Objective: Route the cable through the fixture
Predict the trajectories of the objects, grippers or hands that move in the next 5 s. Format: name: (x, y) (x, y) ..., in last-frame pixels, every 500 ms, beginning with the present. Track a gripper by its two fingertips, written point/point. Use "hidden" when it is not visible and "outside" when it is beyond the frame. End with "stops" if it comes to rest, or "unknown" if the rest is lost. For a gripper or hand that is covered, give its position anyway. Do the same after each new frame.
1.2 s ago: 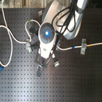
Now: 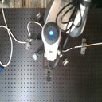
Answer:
white cable: (42, 28) (40, 25) (39, 26) (41, 27) (43, 27) (43, 27) (44, 25) (44, 24) (44, 24) (45, 23) (45, 22)
robot's right gripper: (53, 42)/(53, 41) (51, 38)/(51, 36) (49, 38)/(49, 37) (51, 42)/(51, 41) (55, 42)/(55, 41) (55, 41)/(55, 40) (56, 41)/(56, 40) (56, 40)/(56, 39) (54, 38)/(55, 37) (55, 41)/(55, 40) (56, 39)/(57, 38)

